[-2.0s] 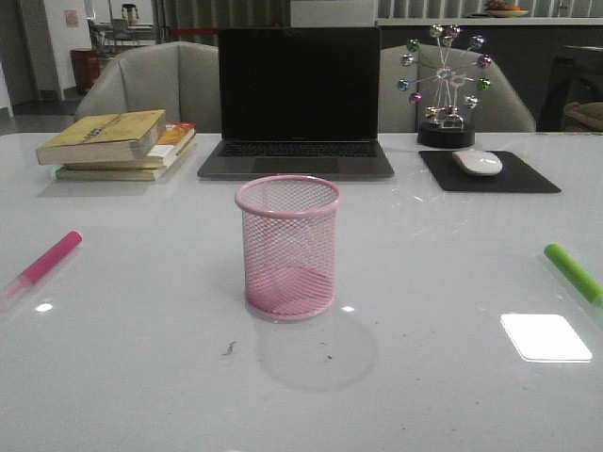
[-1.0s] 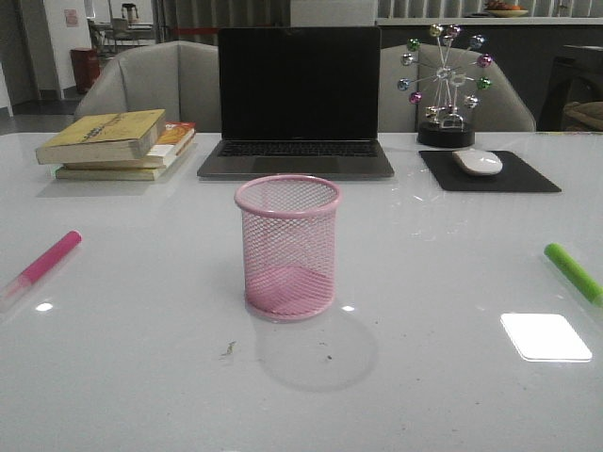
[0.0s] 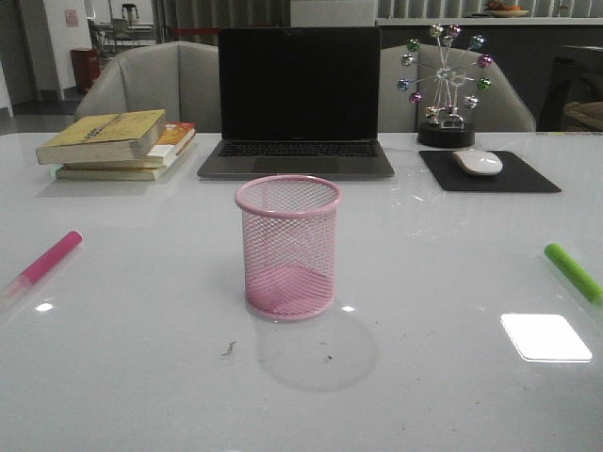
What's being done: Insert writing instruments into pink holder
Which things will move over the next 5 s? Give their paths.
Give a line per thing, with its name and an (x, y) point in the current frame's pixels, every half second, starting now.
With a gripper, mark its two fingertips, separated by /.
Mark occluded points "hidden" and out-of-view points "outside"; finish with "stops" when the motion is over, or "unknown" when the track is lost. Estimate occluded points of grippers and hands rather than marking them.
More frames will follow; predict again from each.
green marker: (578, 278) (578, 278) (578, 278) (578, 278) (578, 278) (579, 265) (570, 234) (439, 193) (308, 152) (281, 189) (282, 225)
robot's right gripper: outside outside outside (573, 242)/outside (552, 269)/(601, 269) (550, 272)/(583, 272) (537, 207)/(568, 208) outside (261, 63)/(290, 61) (250, 133)/(290, 126) (386, 34)/(436, 27)

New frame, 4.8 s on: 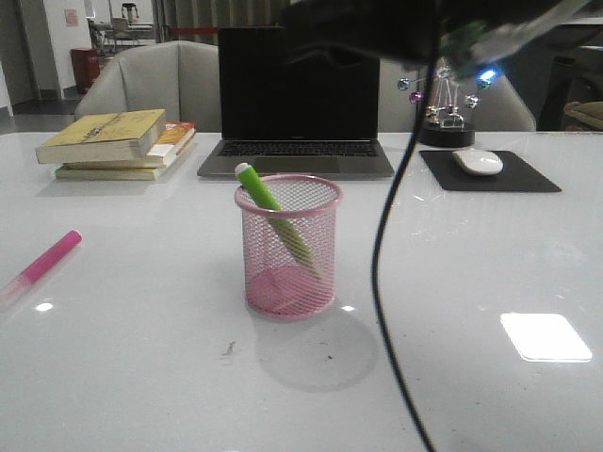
pink marker: (40, 269) (40, 269) (40, 269) (40, 269) (39, 270) (37, 271) (35, 272) (63, 183) (128, 70) (258, 60) (305, 164)
robot's left gripper: outside outside outside outside/(4, 197) (19, 241)/(68, 246) (35, 257)/(81, 262) (40, 262)/(76, 267) (53, 244)/(71, 245) (139, 1)/outside outside (341, 140)/(362, 145)
robot's right gripper: (295, 56)/(341, 51) (601, 55)/outside outside stops

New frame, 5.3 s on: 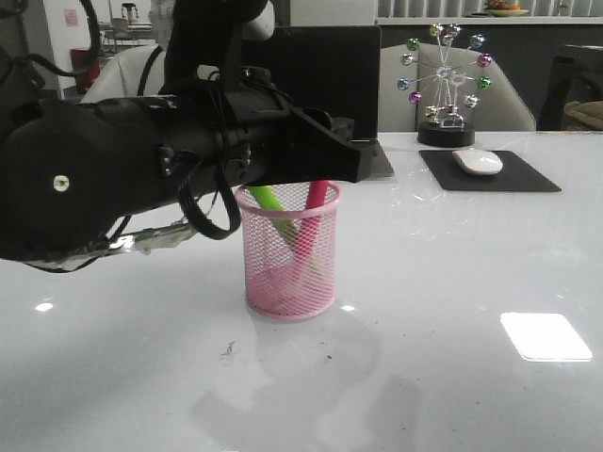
robot's left gripper: (333, 141)/(371, 149) (294, 78)/(337, 87) (39, 30)/(74, 40) outside outside outside outside outside outside outside outside

